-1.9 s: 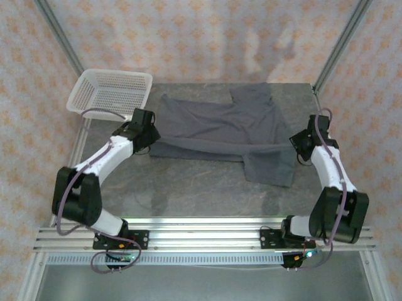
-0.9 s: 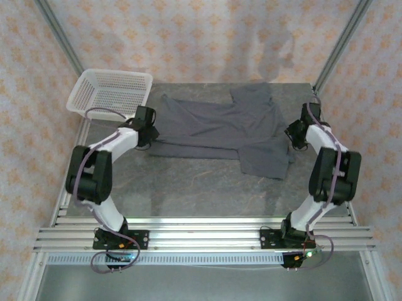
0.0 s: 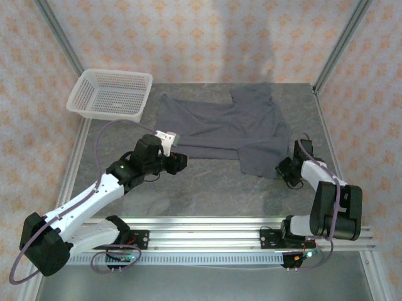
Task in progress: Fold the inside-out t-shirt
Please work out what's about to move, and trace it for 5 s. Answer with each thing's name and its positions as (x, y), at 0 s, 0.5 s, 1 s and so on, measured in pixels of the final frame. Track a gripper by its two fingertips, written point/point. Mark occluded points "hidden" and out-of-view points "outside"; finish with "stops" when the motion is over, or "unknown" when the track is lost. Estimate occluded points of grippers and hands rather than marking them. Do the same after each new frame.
dark grey t-shirt: (231, 130) (229, 128) (227, 126) (227, 126) (227, 127) (223, 145) (222, 154) stops
robot's left gripper: (181, 156)/(187, 158) (179, 159)/(189, 162) (172, 159)/(183, 162) (161, 150)/(161, 150) (161, 148)/(161, 148) (157, 174)/(157, 174) (146, 172)/(154, 168) (149, 156)/(160, 152) (150, 156)/(162, 153) (151, 157)/(163, 154) (145, 135)/(155, 131)
robot's right gripper: (281, 173)/(282, 175) (274, 132)/(274, 132) (272, 100)/(274, 105) (277, 135)/(277, 135) (279, 148)/(279, 148) (280, 167)/(281, 169) (280, 142)/(287, 149) (274, 113)/(282, 117) (272, 121)/(278, 123) (273, 121)/(273, 121) (272, 116)/(272, 116)

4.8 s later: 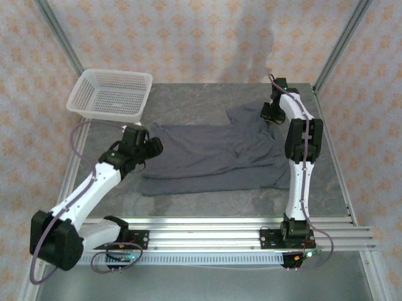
dark grey t-shirt: (222, 154) (222, 154) (222, 154) (223, 154) (224, 153) (225, 153) (223, 158) (222, 162) (224, 166) stops
robot's left gripper: (147, 149)/(158, 144) (147, 126)/(155, 123) (151, 123)/(159, 121) (151, 123)/(154, 122) (148, 125)/(148, 125) (149, 119)/(149, 119) (145, 130)/(145, 130) (145, 142)/(145, 142) (148, 158)/(149, 158) (138, 145)/(147, 141) (150, 145)/(161, 143)
robot's right gripper: (268, 119)/(268, 119) (277, 117)/(277, 117) (278, 118)/(278, 118) (278, 118)/(278, 118) (283, 119)/(283, 119) (286, 120)/(286, 120) (290, 135)/(290, 135) (293, 142)/(293, 142) (292, 161)/(292, 161) (291, 137)/(298, 143) (280, 132)/(288, 136)

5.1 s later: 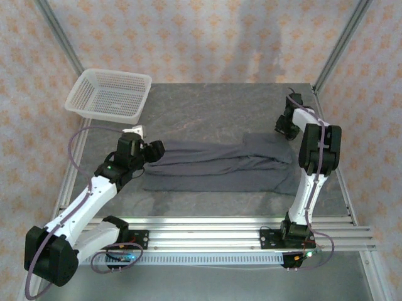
dark grey t-shirt: (224, 166) (223, 166) (223, 167) (222, 168) (222, 168) (222, 168) (222, 168) (221, 166) (218, 162) (216, 159) (214, 161)
robot's left gripper: (149, 147)/(161, 145) (147, 150)/(159, 147) (147, 151)/(159, 147) (148, 151)/(160, 148) (171, 162)/(178, 161) (169, 164)/(177, 163) (178, 168)/(179, 168) (181, 164)/(181, 164) (198, 120)/(198, 120) (216, 111)/(216, 111) (190, 116)/(194, 115)
robot's right gripper: (280, 131)/(286, 134) (285, 128)/(285, 128) (291, 169)/(291, 169) (283, 164)/(287, 171) (260, 155)/(267, 160) (250, 163)/(250, 163) (260, 154)/(264, 157) (272, 167)/(272, 167) (260, 170)/(260, 170) (219, 183)/(219, 183) (254, 154)/(259, 157)

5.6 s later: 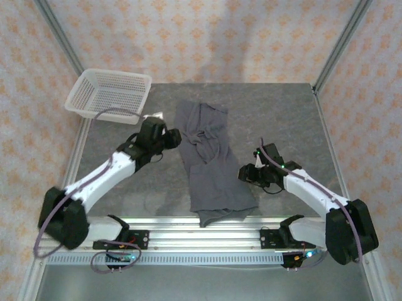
dark grey t-shirt: (212, 164) (213, 165) (209, 164) (207, 162) (206, 161) (205, 160) (204, 160) (204, 160) (205, 160) (206, 161) (207, 162)
robot's left gripper: (169, 137)/(178, 134) (205, 118)/(212, 116) (210, 106)/(214, 104) (206, 100)/(214, 96) (187, 72)/(197, 69) (169, 150)/(180, 151) (169, 187)/(180, 184) (174, 196)/(185, 192) (176, 196)/(183, 194) (186, 191)/(194, 189) (188, 192)/(189, 192)
robot's right gripper: (241, 176)/(249, 179) (237, 185)/(244, 188) (229, 194)/(233, 196) (228, 182)/(236, 186) (232, 183)/(243, 185) (230, 186)/(237, 187) (226, 182)/(226, 182) stops

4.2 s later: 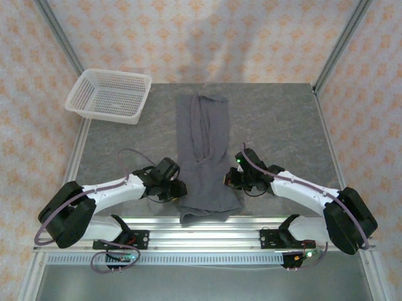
dark grey t-shirt: (205, 161) (206, 162) (208, 163) (209, 151) (209, 125) (210, 123) (209, 123) (209, 123) (211, 132) (214, 156) (214, 157)
robot's left gripper: (179, 195)/(185, 193) (184, 192)/(194, 190) (189, 191)/(189, 191) (190, 164)/(190, 164) (189, 115)/(189, 115) (184, 114)/(191, 109) (172, 116)/(180, 111) (186, 145)/(194, 141) (193, 141)/(193, 141) (188, 172)/(195, 170) (181, 164)/(192, 161)
robot's right gripper: (226, 181)/(226, 181) (227, 182)/(227, 182) (232, 186)/(232, 186) (235, 159)/(235, 159) (231, 112)/(231, 112) (223, 101)/(229, 104) (237, 125)/(244, 128) (231, 134)/(237, 137) (230, 138)/(230, 138) (238, 171)/(242, 173) (242, 164)/(250, 168)

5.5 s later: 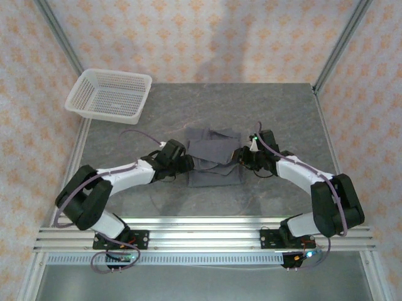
dark grey t-shirt: (215, 157) (215, 157) (214, 156) (215, 149) (215, 151) (214, 151) (214, 150) (215, 150) (214, 150) (214, 88) (213, 138)
robot's left gripper: (179, 166)/(190, 162) (191, 158)/(192, 158) (189, 132)/(194, 128) (179, 119)/(191, 110) (178, 132)/(190, 126) (190, 135)/(199, 131) (196, 133)/(196, 133) (197, 134)/(197, 134) (198, 134)/(198, 134) (196, 84)/(196, 84) (192, 161)/(192, 161)
robot's right gripper: (233, 157)/(238, 160) (235, 157)/(236, 157) (231, 126)/(232, 126) (239, 115)/(245, 120) (235, 135)/(242, 139) (224, 135)/(230, 138) (233, 127)/(243, 131) (230, 131)/(239, 135) (226, 134)/(226, 135) (233, 80)/(233, 80) (234, 151)/(234, 151)

